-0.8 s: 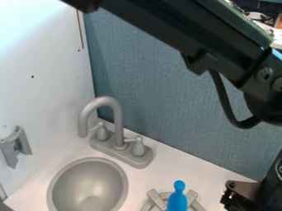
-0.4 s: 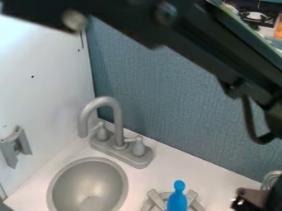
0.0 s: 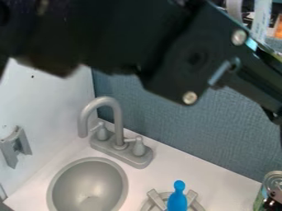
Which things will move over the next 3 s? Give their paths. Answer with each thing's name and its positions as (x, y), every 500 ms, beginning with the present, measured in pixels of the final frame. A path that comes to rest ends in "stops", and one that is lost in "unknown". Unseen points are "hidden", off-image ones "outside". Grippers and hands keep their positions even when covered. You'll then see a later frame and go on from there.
green labelled food can: (271, 199) (271, 199) (271, 199) (271, 199) (267, 194) (262, 188) (257, 182)

